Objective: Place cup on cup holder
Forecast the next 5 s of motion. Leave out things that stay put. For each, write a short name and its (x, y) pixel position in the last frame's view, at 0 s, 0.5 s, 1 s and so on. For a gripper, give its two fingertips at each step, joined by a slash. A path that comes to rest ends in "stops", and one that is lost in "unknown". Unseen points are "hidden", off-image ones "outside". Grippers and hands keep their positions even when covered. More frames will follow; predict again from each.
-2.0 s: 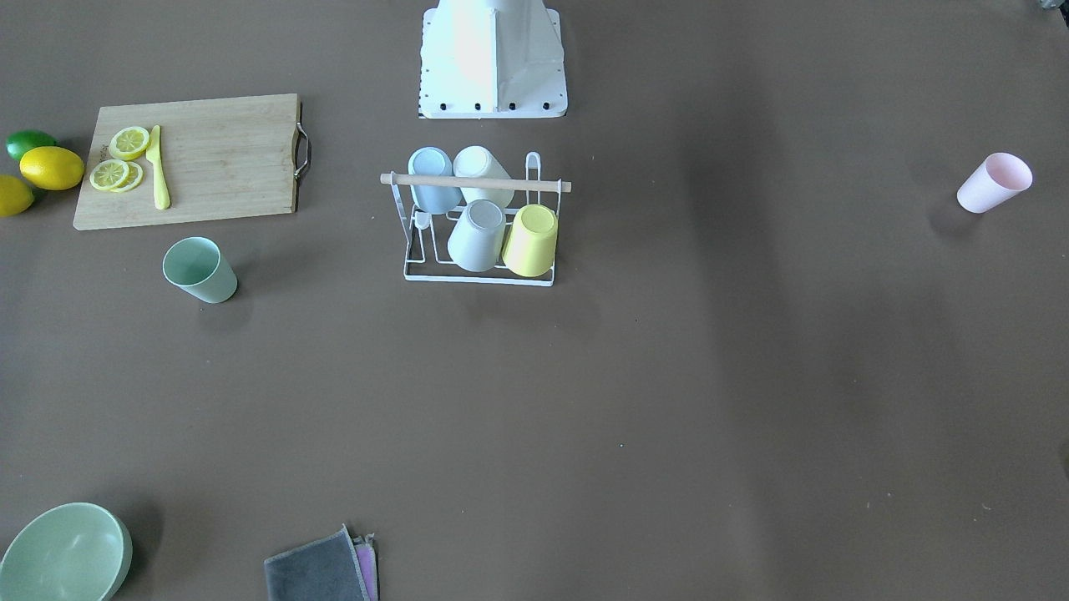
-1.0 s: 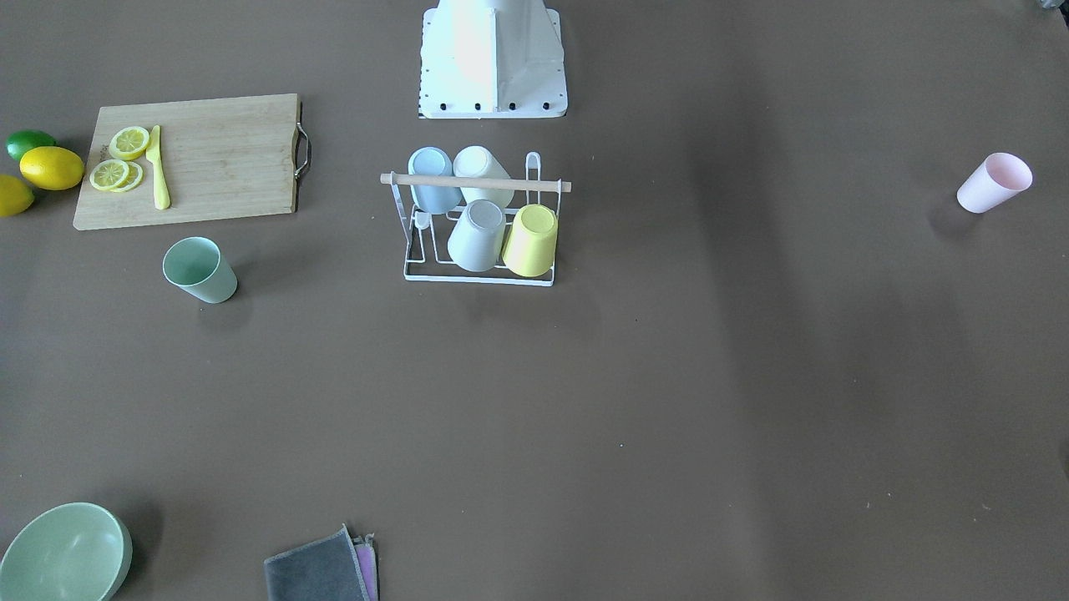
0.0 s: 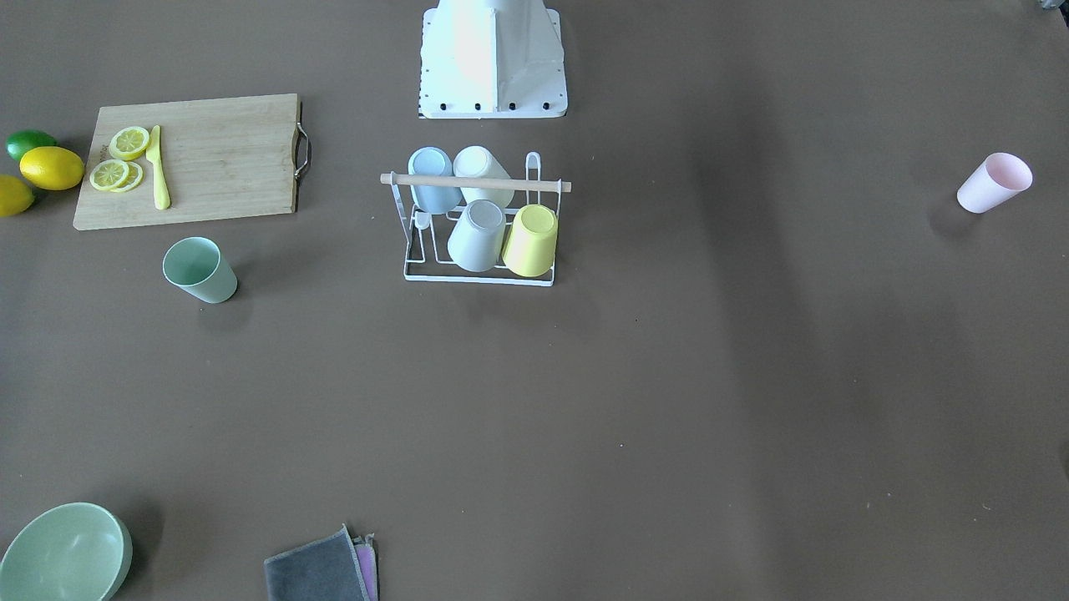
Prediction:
robot's left gripper: outside outside outside outside outside/(1054, 173) (1063, 184)/(1009, 151) (1027, 190)/(987, 151) (1015, 210)/(979, 170) stops
robot's right gripper: outside outside outside outside outside outside outside outside outside (56, 295)/outside (153, 275)/(72, 309)

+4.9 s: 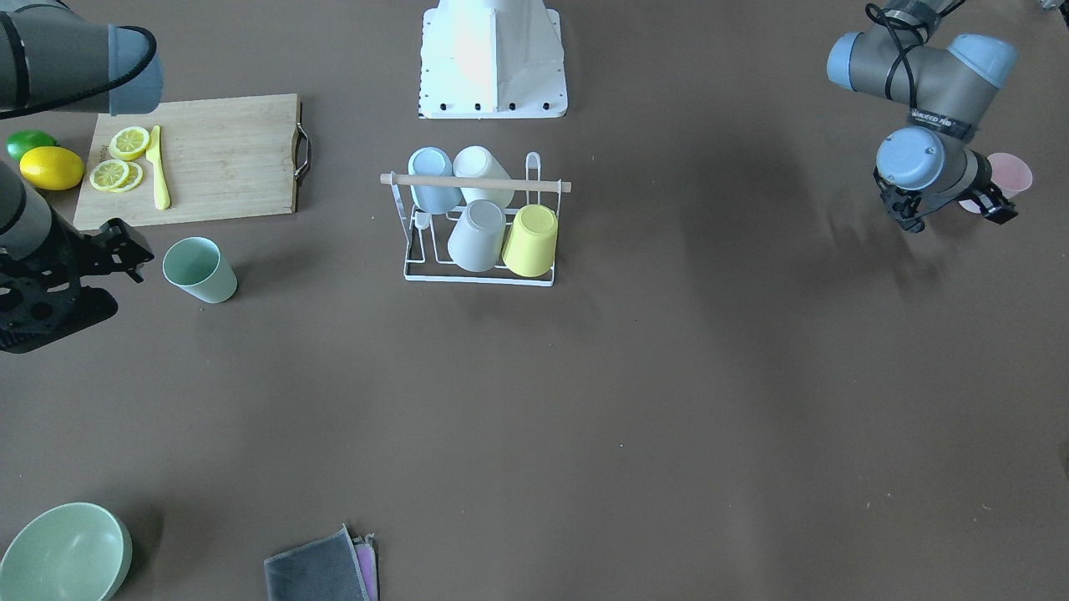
pink cup: (994, 182) (994, 182) (994, 182) (995, 182) (1000, 181) (1004, 180) (1002, 180) (1000, 179) (998, 180) (992, 188) (980, 211)
robot's left gripper: (1008, 206)/(976, 165) (1005, 205)/(975, 165) (1007, 207)/(976, 168) (1013, 204)/(983, 165) (1019, 201)/(989, 162) (1019, 201)/(989, 163) (1022, 199)/(992, 162) (1020, 194)/(998, 166) (1014, 197)/(992, 168) (1010, 208)/(985, 180) (997, 240)/(967, 212)
robot's right gripper: (135, 277)/(51, 312) (191, 286)/(115, 321) (237, 285)/(167, 319) (247, 266)/(188, 304) (243, 272)/(185, 313) (235, 262)/(178, 300) (244, 261)/(196, 295) (247, 269)/(196, 309) (238, 269)/(194, 316) (232, 259)/(189, 307) (233, 252)/(192, 300)

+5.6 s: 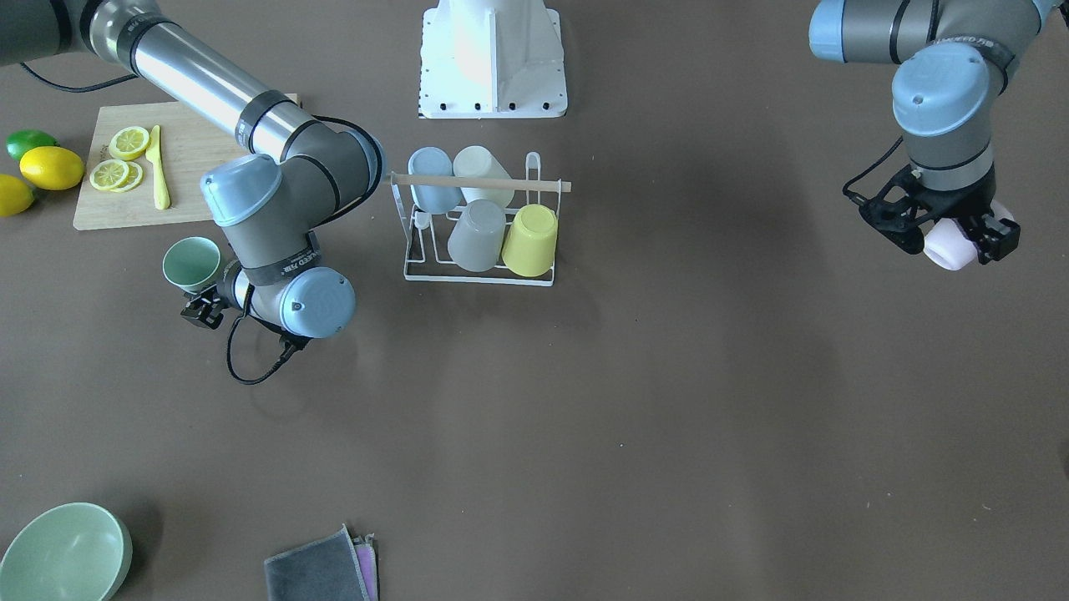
pink cup: (967, 237) (968, 230) (953, 223) (910, 217) (862, 199) (785, 137) (635, 77) (541, 94) (532, 108) (528, 120) (526, 132)
mint green cup: (200, 270) (200, 270) (199, 270) (195, 270) (188, 269) (174, 267) (189, 296) (239, 314) (285, 326) (303, 329) (302, 327)
robot's left gripper: (988, 258)/(949, 231) (995, 245)/(944, 225) (986, 253)/(930, 232) (938, 265)/(885, 238) (874, 248)/(830, 213) (772, 167)/(745, 130) (616, 108)/(603, 67) (521, 122)/(513, 82) (511, 131)/(505, 96) (516, 144)/(512, 112) (509, 155)/(504, 122)
robot's right gripper: (233, 249)/(193, 296) (224, 251)/(185, 297) (219, 250)/(179, 297) (217, 251)/(182, 292) (207, 254)/(177, 288) (193, 247)/(159, 284) (208, 271)/(170, 310) (258, 292)/(216, 332) (315, 302)/(270, 342) (344, 323)/(300, 368) (325, 322)/(282, 371)

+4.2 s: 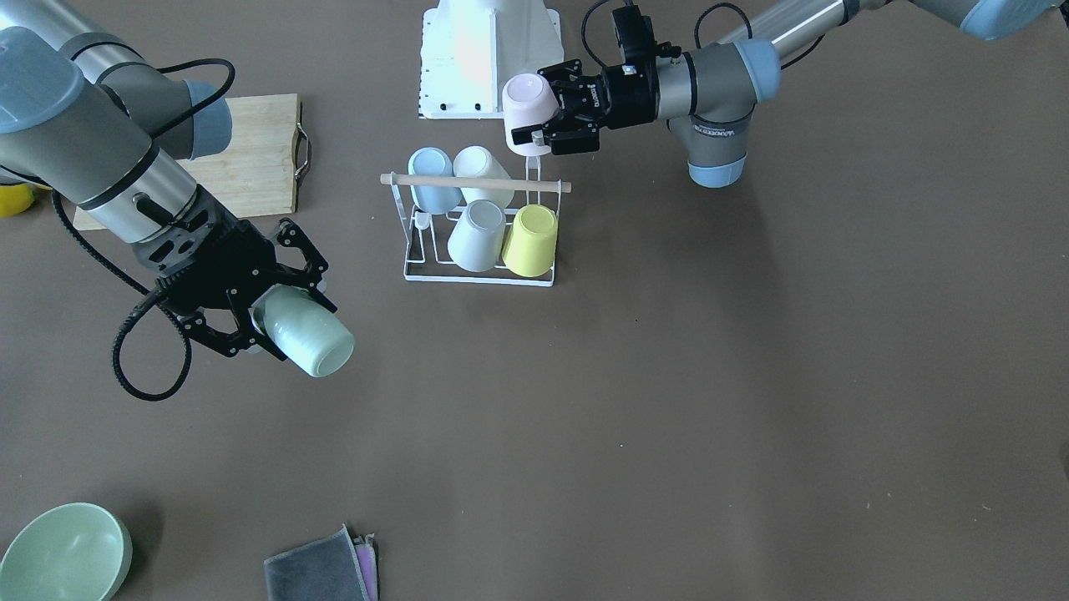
pink cup: (529, 114) (527, 125) (525, 137) (530, 154) (536, 172) stops
mint green cup: (304, 331) (302, 328) (301, 326) (348, 282) (405, 229) (428, 205) (429, 204) (426, 204) (421, 205) (423, 213) (425, 222)
robot's left gripper: (513, 136)/(508, 103) (513, 149)/(508, 117) (508, 158)/(504, 126) (507, 160)/(504, 128) (513, 166)/(508, 123) (514, 167)/(508, 123) (514, 158)/(508, 113) (529, 180)/(515, 133) (587, 228)/(561, 180) (683, 282)/(641, 239) (813, 302)/(756, 271)
robot's right gripper: (331, 311)/(286, 353) (345, 322)/(301, 369) (324, 314)/(284, 363) (401, 262)/(368, 309) (435, 207)/(409, 254) (451, 190)/(427, 234) (451, 191)/(427, 233) (446, 193)/(423, 234) (441, 192)/(417, 233) (432, 177)/(399, 232) (412, 166)/(378, 221)

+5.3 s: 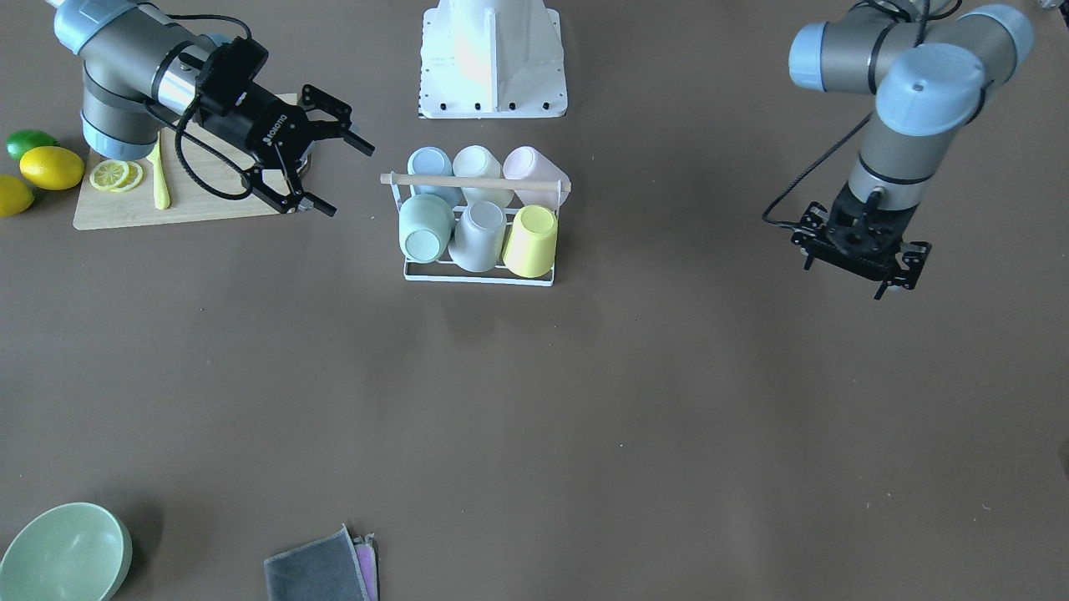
robot's left gripper: (877, 293)/(814, 266) (1029, 234)/(960, 222) outside outside outside outside outside outside outside stops
robot's right gripper: (373, 157)/(338, 213) (260, 158)/(221, 216) (147, 170)/(96, 220) (43, 200)/outside outside outside outside outside outside outside outside

